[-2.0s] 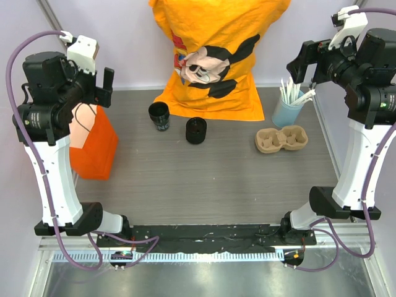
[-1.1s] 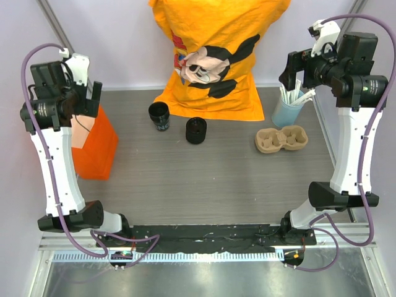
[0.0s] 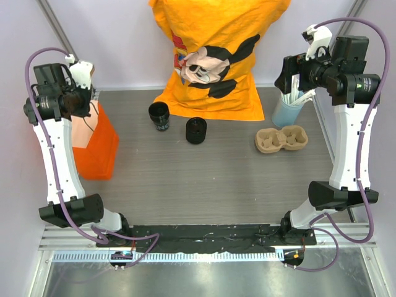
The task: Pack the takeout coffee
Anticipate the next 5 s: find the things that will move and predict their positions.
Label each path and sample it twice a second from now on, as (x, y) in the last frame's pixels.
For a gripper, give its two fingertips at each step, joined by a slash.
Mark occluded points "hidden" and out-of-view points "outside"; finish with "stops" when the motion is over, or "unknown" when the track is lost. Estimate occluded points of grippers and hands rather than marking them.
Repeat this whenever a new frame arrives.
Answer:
orange paper bag: (92, 140) (116, 138) (136, 141) (153, 150) (170, 158) (175, 161) stops
robot's left gripper: (88, 108)/(89, 108) (123, 111)/(124, 112) (143, 119)/(143, 120) (165, 129)/(166, 130) (183, 129)/(189, 145) (169, 105)/(183, 130) (139, 101)/(160, 118) stops
robot's right gripper: (276, 83)/(300, 75) (275, 83)/(299, 76) (277, 89)/(301, 81) (279, 98)/(303, 90) (279, 121)/(302, 115) (278, 129)/(296, 125) (278, 136)/(293, 132) (276, 139)/(289, 136) (276, 139)/(286, 137) stops

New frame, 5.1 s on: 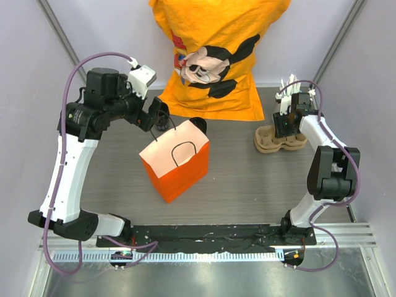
cardboard cup carrier: (282, 136) (281, 138) (281, 138) (281, 138) (281, 137) (282, 136) (281, 136) (280, 132) (269, 98) (223, 89) (197, 101)
robot's left gripper: (137, 102)/(159, 118) (138, 103)/(159, 119) (138, 104)/(159, 119) (138, 104)/(159, 119) (139, 104)/(159, 119) (138, 104)/(159, 119) (138, 104)/(159, 120) (137, 105)/(158, 119) (133, 102)/(155, 116) (132, 98)/(155, 112) (137, 95)/(158, 110)
robot's right gripper: (277, 136)/(285, 135) (277, 137)/(287, 135) (276, 138)/(286, 136) (277, 138)/(285, 137) (278, 137)/(286, 135) (279, 136)/(286, 134) (278, 136)/(286, 134) (277, 132)/(286, 130) (265, 96)/(274, 93) (219, 87)/(226, 82) (193, 100)/(197, 96)

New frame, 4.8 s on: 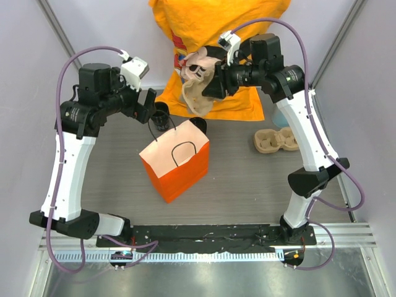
cardboard cup carrier: (206, 92) (186, 112) (183, 122) (179, 129) (176, 131) (174, 133) (173, 133) (175, 133) (177, 130) (179, 129) (179, 135)
robot's left gripper: (133, 94)/(156, 109) (139, 95)/(159, 109) (146, 100)/(162, 112) (152, 105)/(160, 112) (155, 108)/(159, 112) (156, 110)/(159, 112) stops
robot's right gripper: (203, 93)/(208, 88) (186, 111)/(189, 107) (184, 121)/(186, 118) (181, 128)/(184, 125) (177, 125)/(180, 124) (176, 132)/(179, 131) (177, 133)/(181, 132) (178, 132)/(181, 132) (181, 129)/(183, 130) (182, 129)/(186, 130) (181, 137)/(186, 135)

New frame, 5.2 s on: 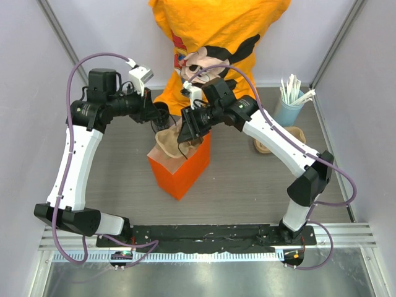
orange paper bag: (179, 158) (184, 155) (184, 154) (185, 154) (185, 154) (185, 153) (185, 153) (185, 153) (185, 153) (185, 152) (182, 145)
cardboard cup carrier: (178, 139) (181, 140) (184, 145) (190, 156) (190, 157) (190, 157) (190, 157) (190, 157) (190, 157) (189, 157) (184, 151)
robot's left gripper: (159, 113)/(161, 113) (161, 114)/(162, 115) (161, 115)/(162, 116) (163, 118)/(164, 119) (162, 117)/(166, 120) (158, 115)/(169, 123) (157, 114)/(172, 125) (156, 113)/(171, 126) (157, 114)/(170, 126) (159, 114)/(166, 121) (164, 115)/(165, 116)
robot's right gripper: (180, 140)/(186, 137) (183, 136)/(189, 131) (187, 138)/(189, 135) (188, 136)/(190, 133) (183, 133)/(186, 126) (181, 136)/(189, 117) (190, 123)/(201, 99) (203, 134)/(211, 110) (204, 128)/(213, 103) (204, 120)/(208, 110) (205, 120)/(206, 117)

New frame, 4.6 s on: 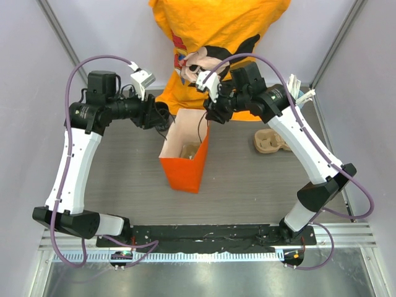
orange paper bag: (184, 152) (182, 143) (189, 137) (205, 139) (201, 160) (196, 147) (199, 152) (197, 162) stops
cardboard cup carrier: (189, 157) (183, 149) (190, 147) (209, 155) (200, 165) (198, 155) (201, 160) (199, 169) stops
robot's left gripper: (160, 115)/(165, 120) (165, 111)/(165, 111) (166, 90)/(167, 91) (171, 96)/(171, 96) (178, 124)/(179, 124) (174, 99)/(175, 99) (178, 123)/(179, 124) (170, 104)/(181, 119) (168, 102)/(181, 119) stops
robot's right gripper: (206, 118)/(209, 110) (205, 119)/(206, 117) (206, 99)/(207, 98) (217, 105)/(217, 104) (215, 139)/(216, 138) (216, 110)/(216, 109) (216, 140)/(217, 139) (213, 130)/(219, 110) (208, 134)/(218, 110) stops

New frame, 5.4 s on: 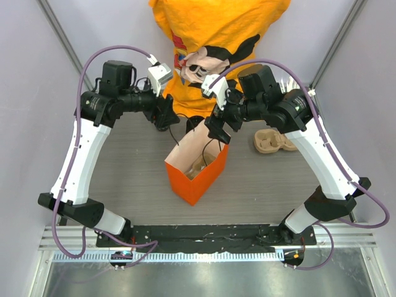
orange paper bag: (197, 163) (197, 162) (188, 158) (172, 153) (147, 146) (134, 142) (121, 139) (107, 133) (102, 133) stops
cardboard cup carrier: (199, 170) (198, 169) (191, 164) (177, 161) (150, 153) hidden hidden (110, 142) hidden hidden hidden
robot's left gripper: (169, 105)/(180, 119) (176, 114)/(177, 116) (163, 115)/(164, 115) (141, 110)/(142, 110) (116, 106)/(117, 106) (99, 102)/(100, 102) (85, 98)/(86, 98) (71, 94)/(73, 94) (55, 87)/(82, 95) (65, 55)/(95, 70) (145, 72)/(162, 92)
robot's right gripper: (209, 135)/(219, 110) (217, 128)/(230, 102) (219, 126)/(233, 99) (220, 125)/(234, 99) (220, 125)/(234, 99) (221, 126)/(235, 99) (222, 126)/(236, 99) (222, 125)/(236, 99) (222, 124)/(237, 98) (226, 115)/(243, 91) (233, 112)/(252, 93)

